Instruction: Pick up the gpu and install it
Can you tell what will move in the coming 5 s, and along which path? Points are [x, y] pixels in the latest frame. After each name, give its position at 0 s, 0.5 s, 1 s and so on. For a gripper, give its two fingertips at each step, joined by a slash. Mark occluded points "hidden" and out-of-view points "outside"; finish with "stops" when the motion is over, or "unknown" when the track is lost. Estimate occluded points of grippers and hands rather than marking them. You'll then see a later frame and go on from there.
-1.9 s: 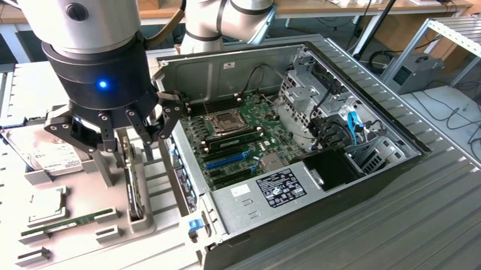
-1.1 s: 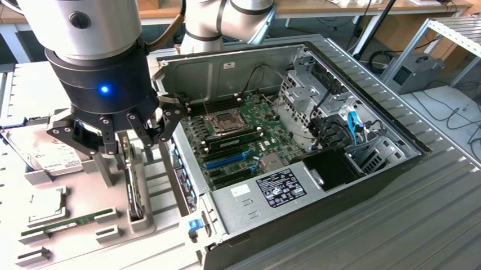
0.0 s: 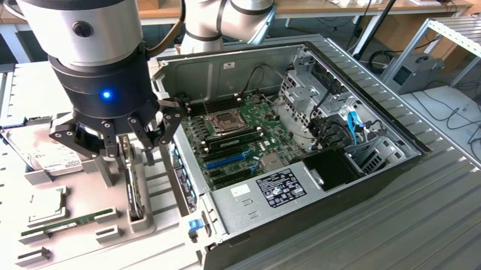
gripper: [151, 161]/[126, 167] [151, 165]/[127, 170] [153, 171]/[129, 177] [153, 172]/[130, 178] [152, 171]/[129, 177] [151, 169]/[128, 175] [149, 168]/[126, 174] [147, 169]/[124, 175] [145, 170]/[122, 176] [143, 171]/[120, 177] [141, 172]/[118, 177]

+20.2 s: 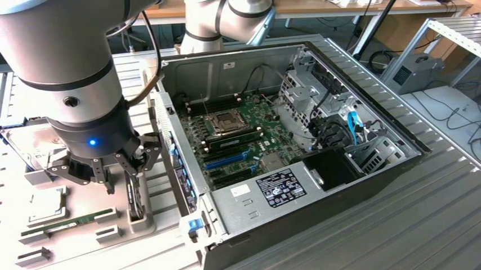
gripper: [137, 184]/[115, 190] [137, 184]/[115, 190] [137, 185]/[115, 190] [135, 186]/[113, 192] [140, 176]/[120, 180] [137, 180]/[127, 183] [136, 179]/[127, 181] stops

